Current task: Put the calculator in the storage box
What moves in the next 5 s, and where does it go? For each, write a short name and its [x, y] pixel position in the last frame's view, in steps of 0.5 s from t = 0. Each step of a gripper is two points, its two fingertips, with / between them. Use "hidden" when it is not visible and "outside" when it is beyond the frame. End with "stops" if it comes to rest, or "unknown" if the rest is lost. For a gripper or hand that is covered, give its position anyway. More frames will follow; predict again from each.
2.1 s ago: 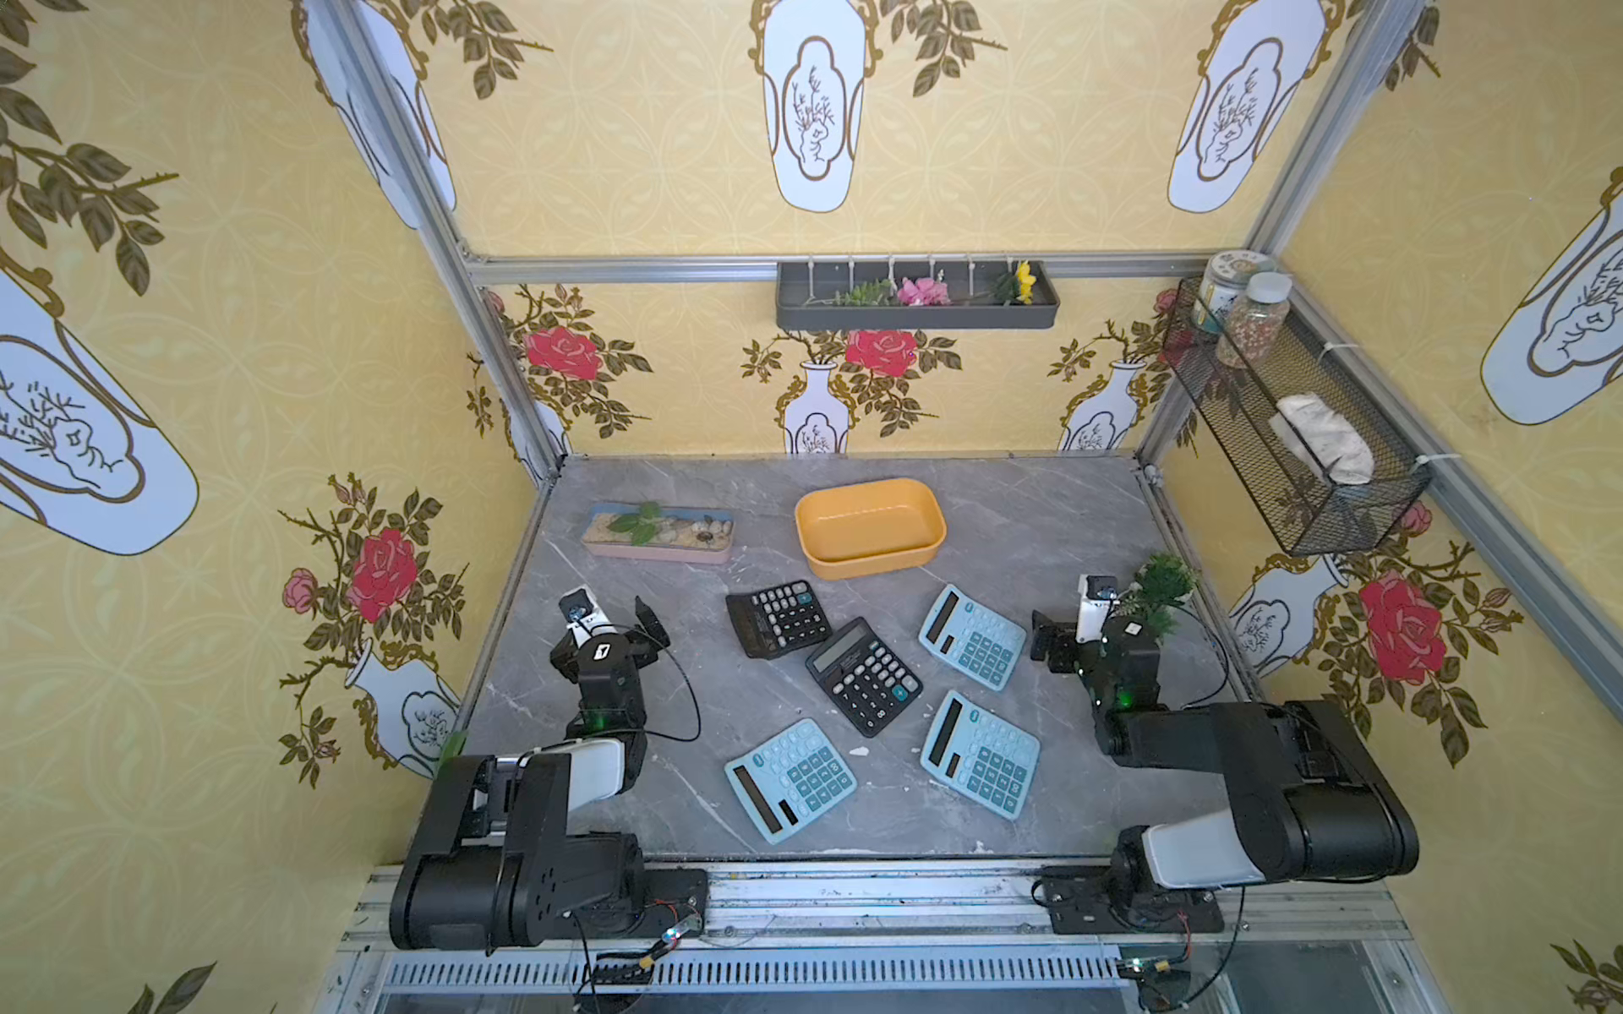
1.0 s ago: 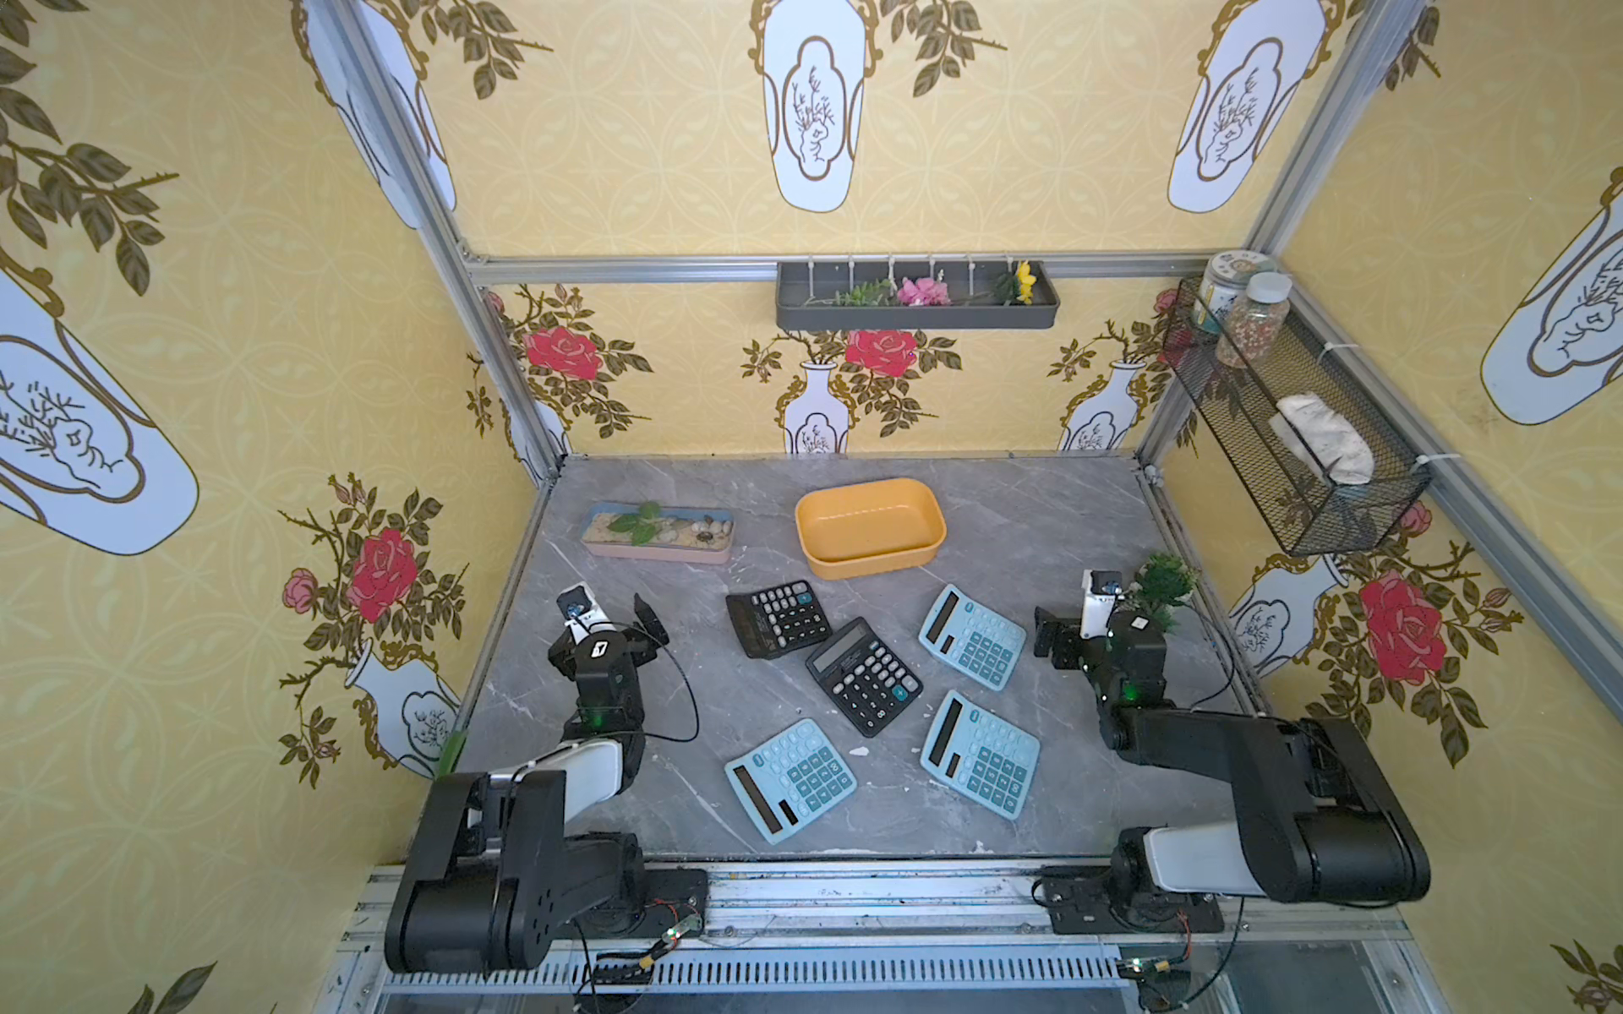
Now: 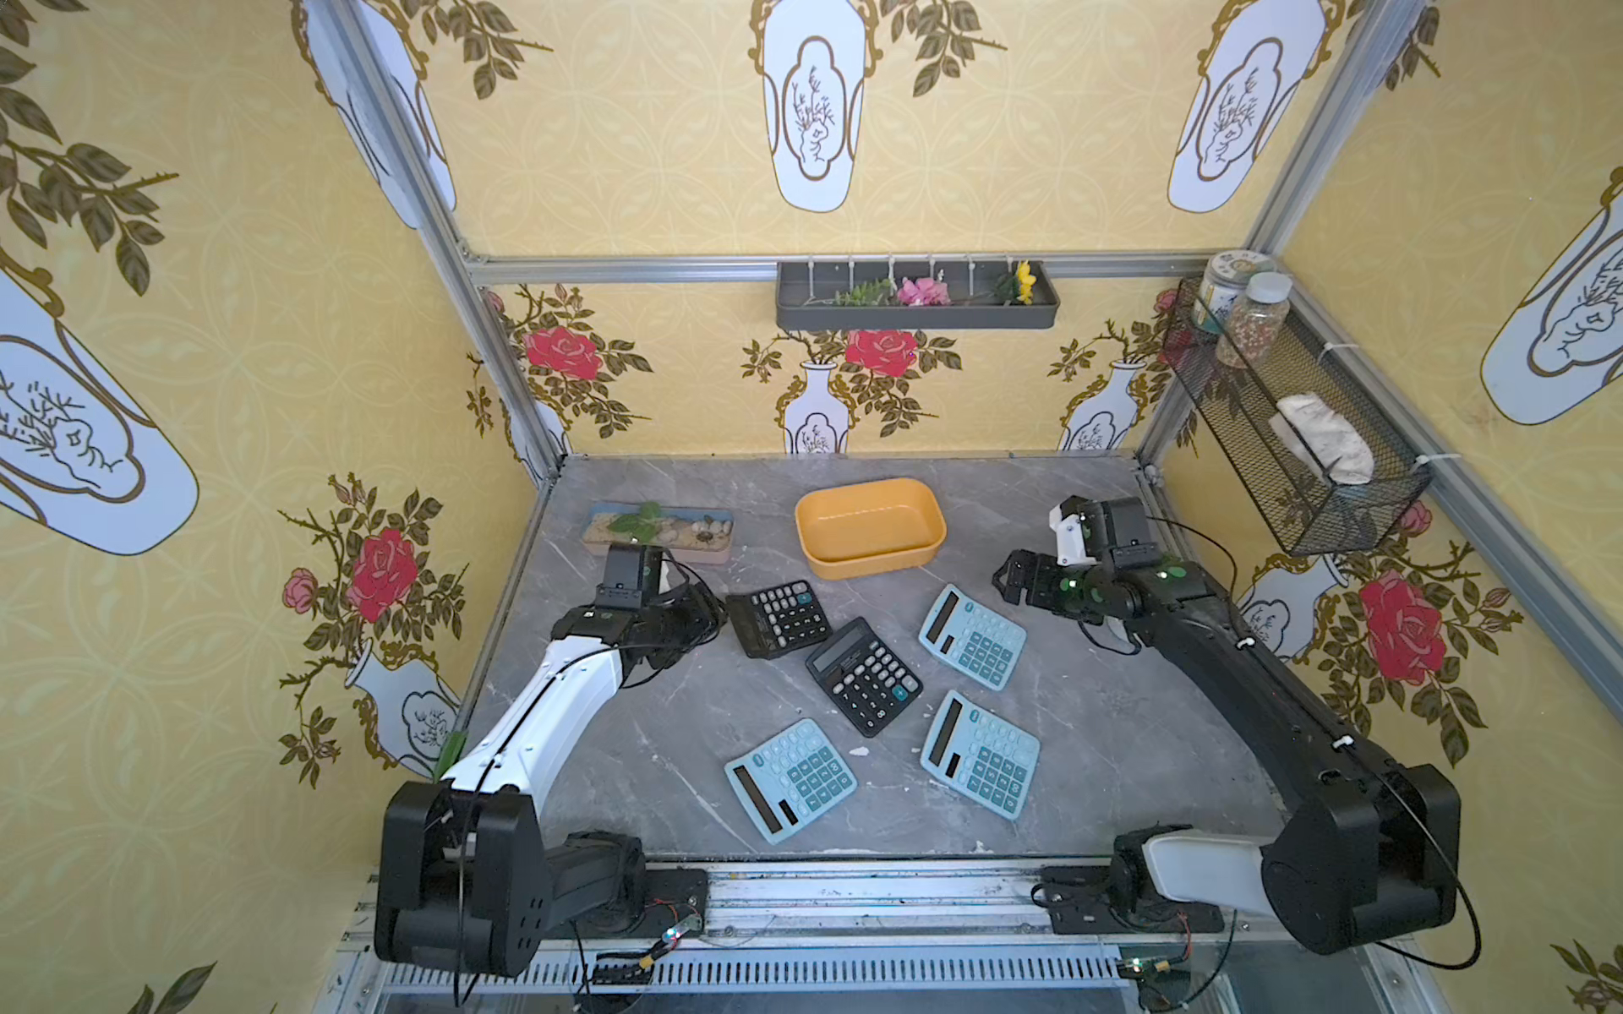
small black calculator: [779, 619] [779, 619] [784, 616] [781, 616] [779, 606] [791, 548] [842, 502] [845, 516] [846, 526] stops
left gripper: [718, 601]/[710, 631] [733, 608]/[728, 634] [743, 608]/[738, 624] [746, 611]/[743, 624] [743, 597]/[741, 610] [754, 534]/[752, 547] [810, 484]/[808, 496] [817, 499]/[815, 511] [819, 510]/[817, 521] stops
right gripper: [999, 568]/[999, 596] [999, 573]/[999, 598] [997, 563]/[997, 588] [1007, 568]/[1004, 591] [1015, 566]/[1016, 586] [1003, 554]/[1029, 572] [994, 551]/[1022, 569] [989, 559]/[1018, 576] stops

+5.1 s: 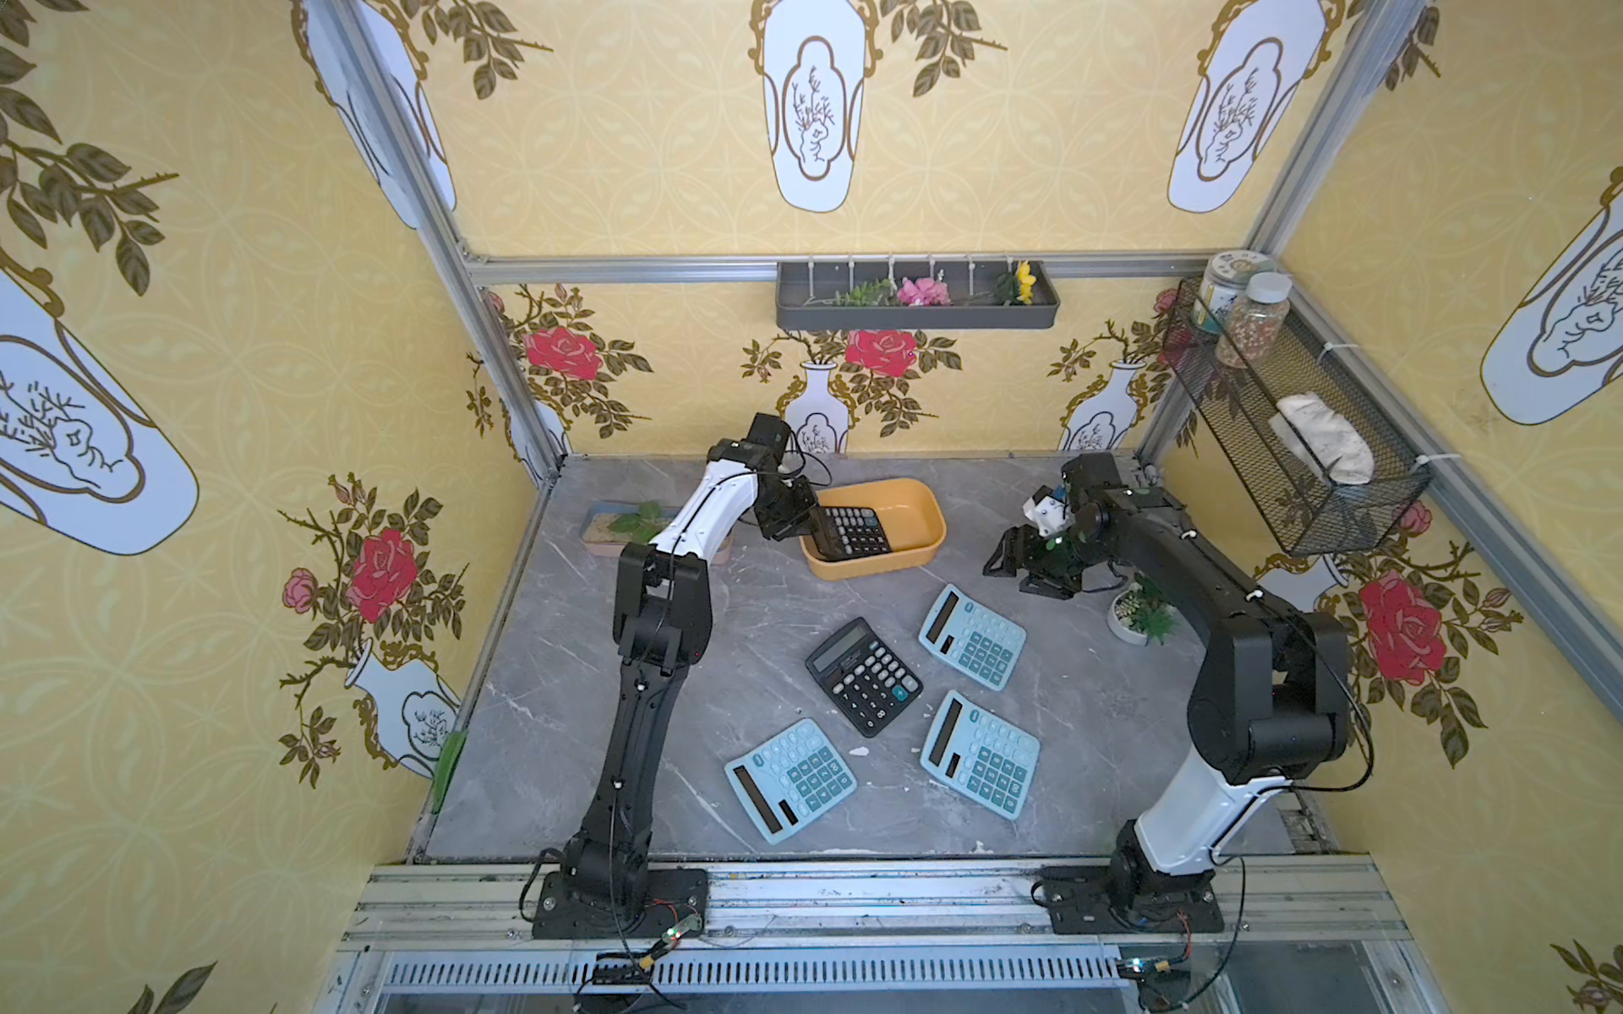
light blue calculator: [971, 636] [971, 636] [971, 636] [971, 636] [971, 636] [971, 636] [975, 636] [955, 604] [917, 533] [886, 515] [877, 523]
left gripper: [824, 507]/[811, 530] [824, 494]/[796, 516] [870, 539]/[841, 556] [923, 593]/[895, 603] [936, 600]/[910, 613] [940, 609]/[917, 624] [945, 619]/[930, 630] [924, 592]/[913, 603] [892, 528]/[882, 538] [866, 514]/[856, 524] [861, 525]/[851, 535]
right gripper: [981, 570]/[1019, 588] [988, 559]/[1026, 579] [997, 564]/[1036, 585] [1007, 570]/[1047, 593] [1011, 577]/[1051, 601] [1010, 580]/[1050, 605] [1009, 581]/[1050, 606] [1009, 575]/[1048, 599] [1004, 570]/[1042, 592] stops

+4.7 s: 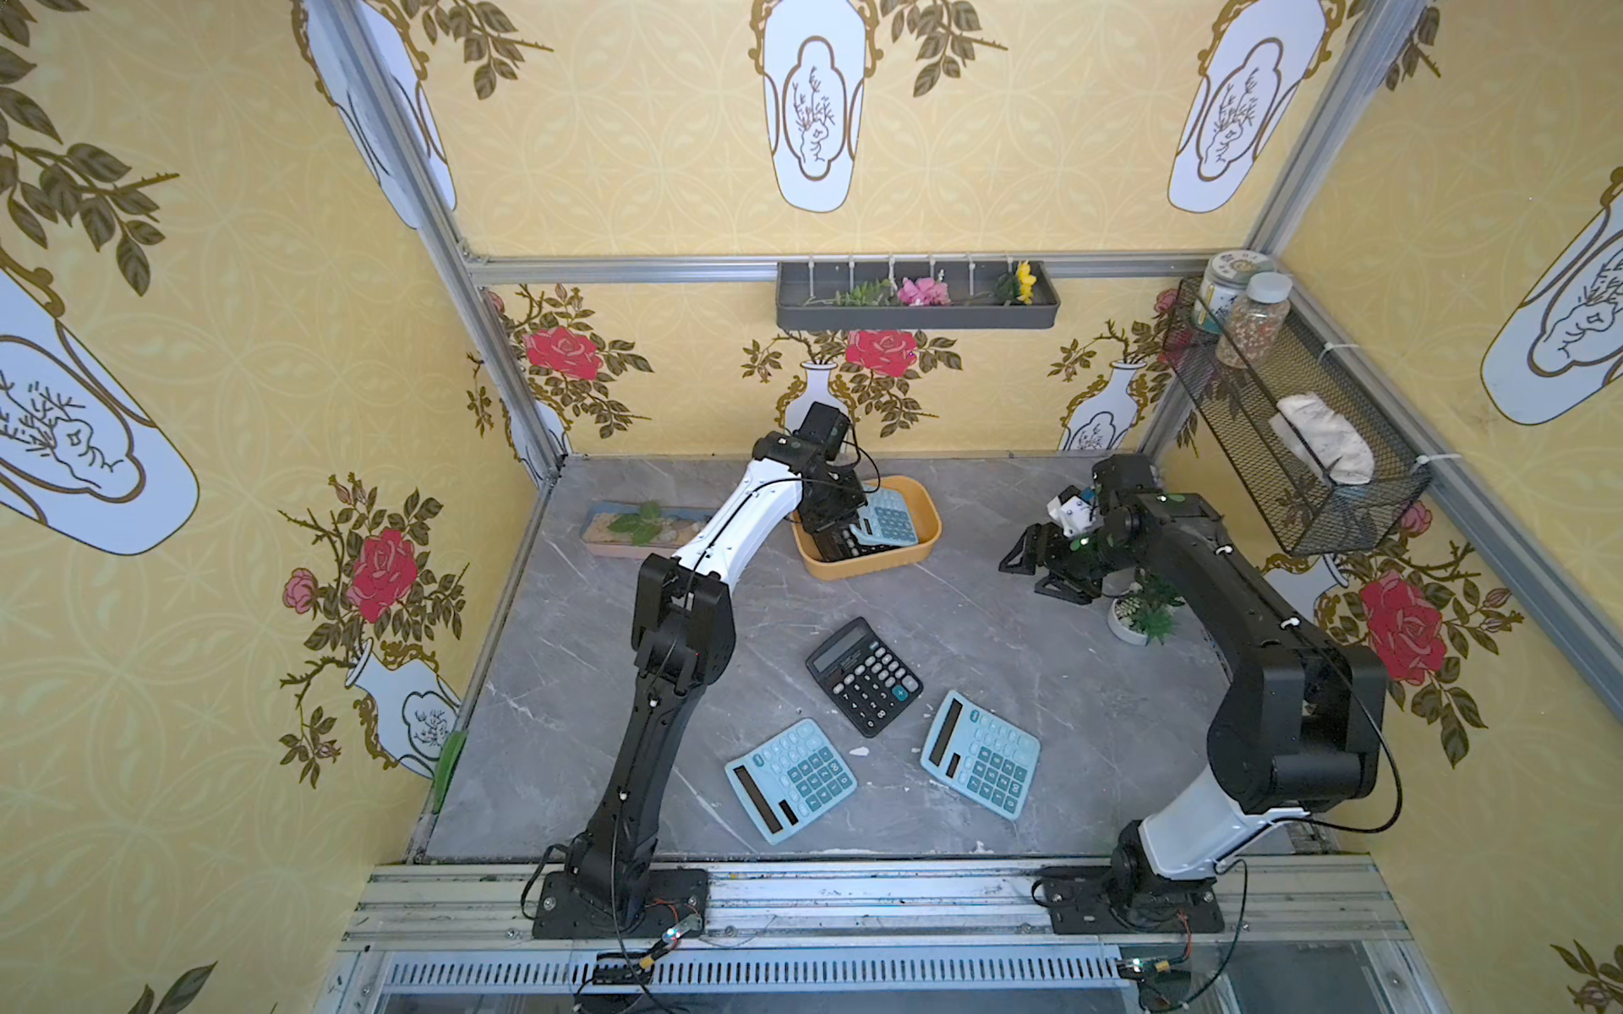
large black calculator: [865, 677] [865, 677] [865, 677] [865, 677] [865, 677] [865, 677] [865, 677] [873, 673] [890, 668] [910, 669] [910, 669]
left gripper: [860, 520]/[849, 530] [862, 527]/[852, 537] [867, 530]/[857, 540] [873, 521]/[850, 542] [842, 518]/[817, 542] [811, 638]/[790, 668] [823, 653]/[803, 677] [831, 650]/[818, 668] [848, 637]/[839, 653] [878, 626]/[864, 637] [844, 621]/[832, 636]
right gripper: [997, 568]/[1035, 591] [994, 570]/[1032, 593] [991, 570]/[1030, 596] [984, 573]/[1025, 594] [942, 579]/[982, 589] [884, 600]/[925, 608] [899, 591]/[937, 602] [913, 594]/[952, 605] [916, 601]/[957, 610] [913, 610]/[953, 618] [914, 620]/[946, 625]

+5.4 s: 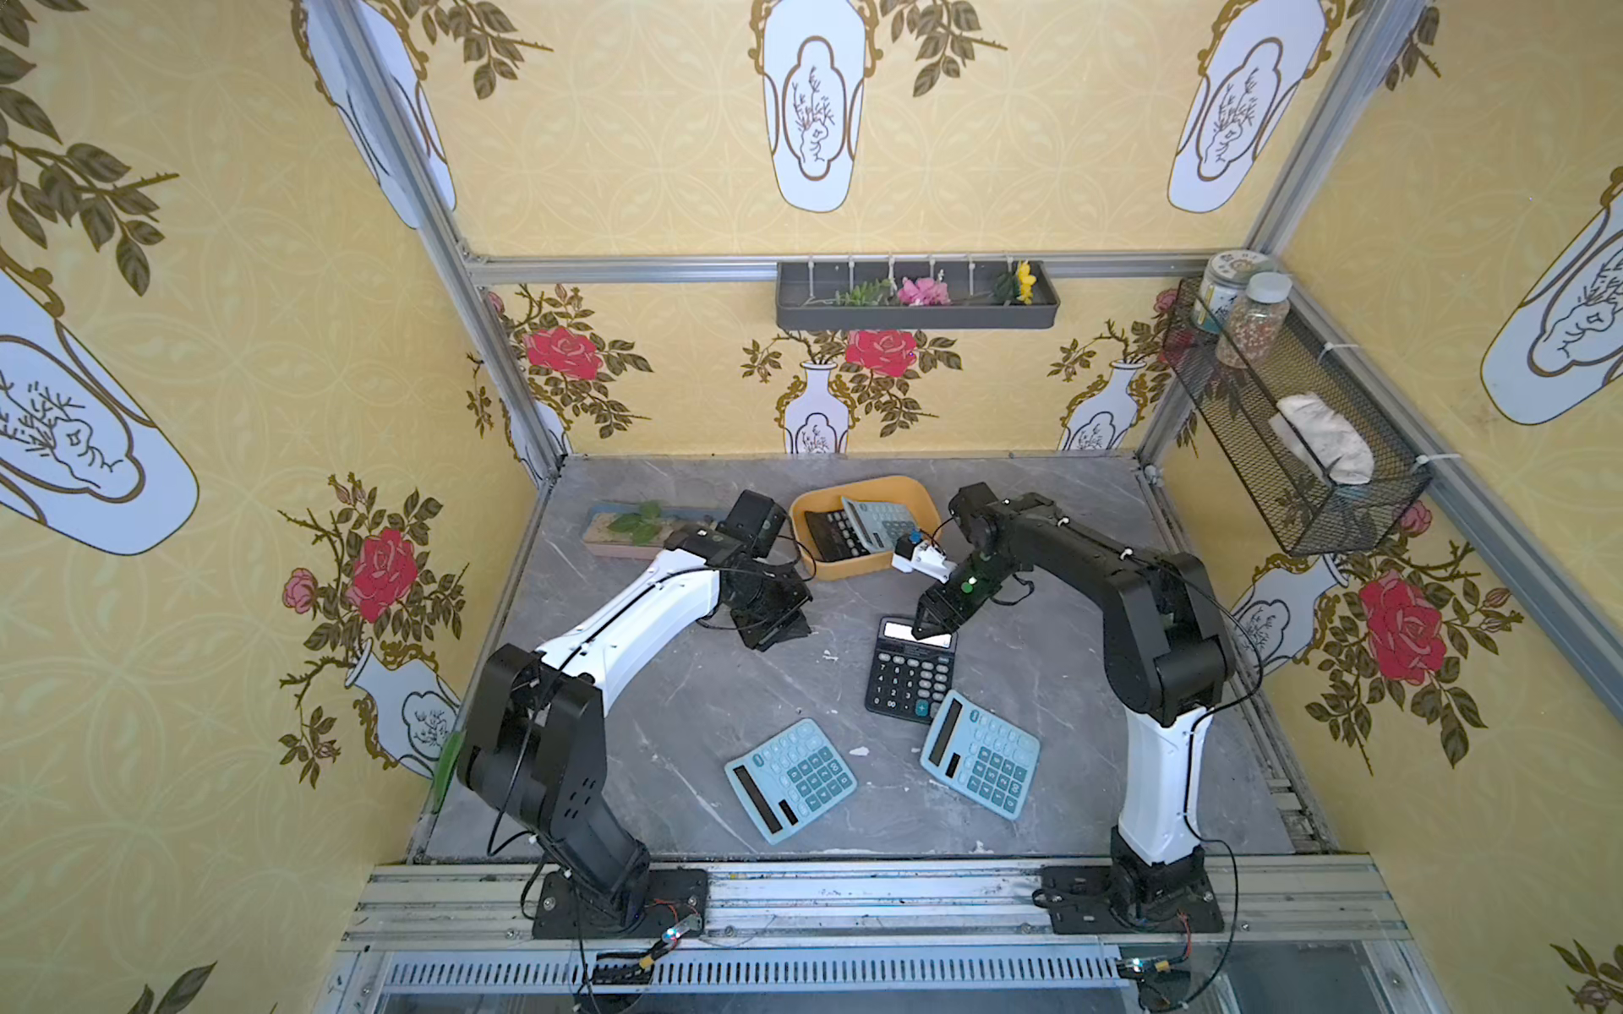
large black calculator: [910, 669] [910, 669] [903, 669] [892, 663] [885, 603] [884, 514] [893, 468] [899, 486] [894, 506] stops
right gripper: [916, 629]/[938, 631] [921, 630]/[938, 628] [923, 631]/[937, 626] [922, 625]/[933, 620] [924, 573]/[933, 574] [929, 499]/[936, 507] [933, 462]/[938, 472] [939, 478]/[944, 488] [934, 496]/[939, 506] stops

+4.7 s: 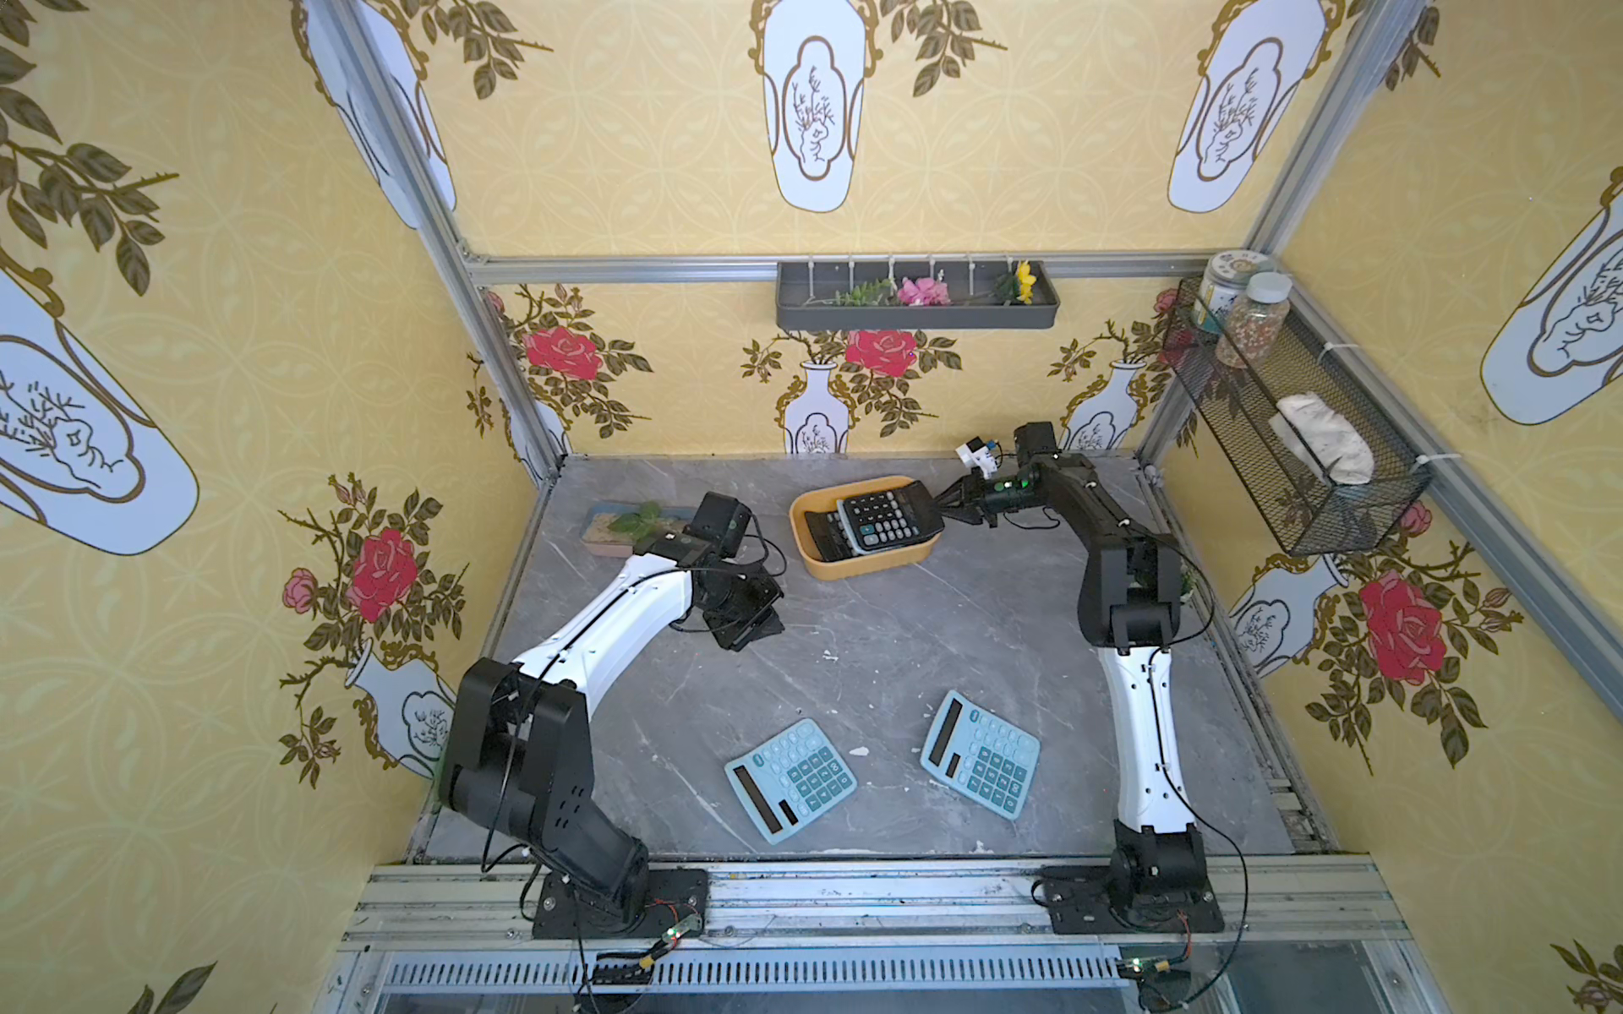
left gripper: [784, 611]/[774, 634] [784, 611]/[774, 634] [784, 611]/[774, 634] [784, 613]/[774, 636] [796, 619]/[784, 642] [889, 663]/[860, 682] [935, 683]/[904, 701] [948, 703]/[922, 721] [953, 715]/[932, 731] [949, 721]/[935, 733] [940, 706]/[930, 716]
right gripper: [931, 499]/[938, 512] [929, 496]/[942, 512] [928, 492]/[943, 512] [930, 492]/[951, 510] [940, 488]/[964, 505] [975, 514]/[1002, 532] [979, 535]/[1006, 553] [979, 543]/[1005, 561] stops

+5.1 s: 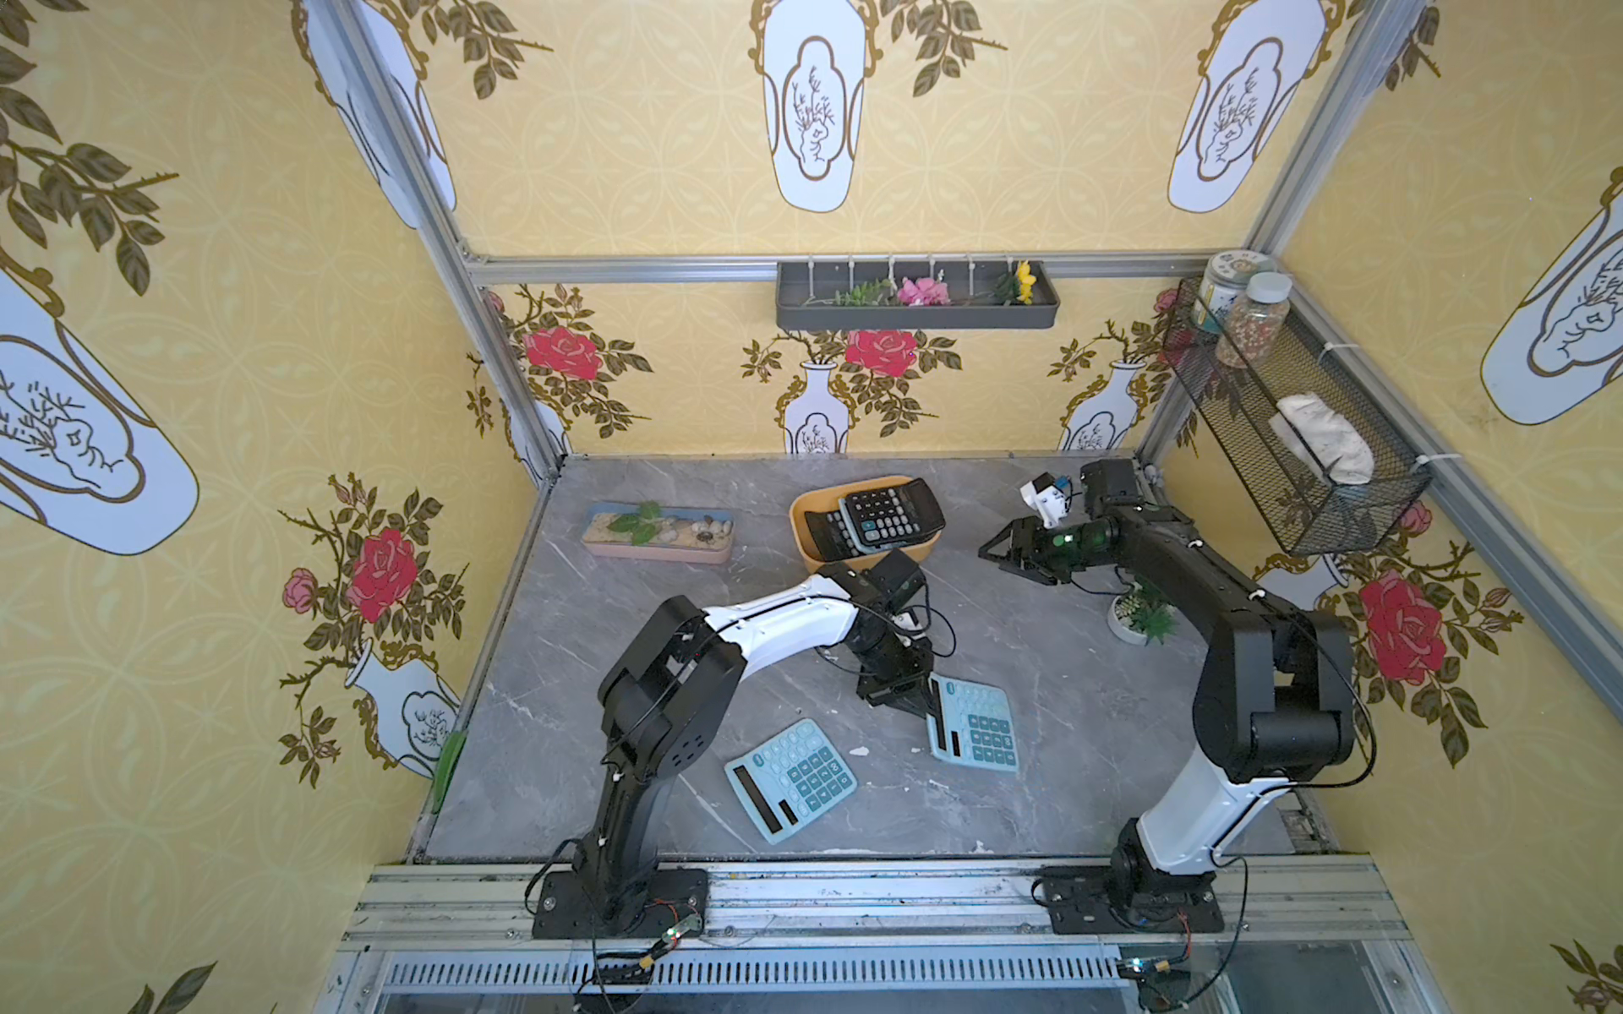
light blue calculator: [971, 722] [842, 592] [789, 543] [787, 525] [796, 525] [806, 525] [817, 530] [822, 532] stops
left gripper: [938, 702]/[928, 712] [812, 582]/[801, 592] [763, 529]/[754, 540] [761, 507]/[753, 519] [770, 506]/[762, 518] [778, 505]/[770, 517] [787, 505]/[779, 520] [792, 496]/[785, 524] [799, 505]/[794, 523] stops

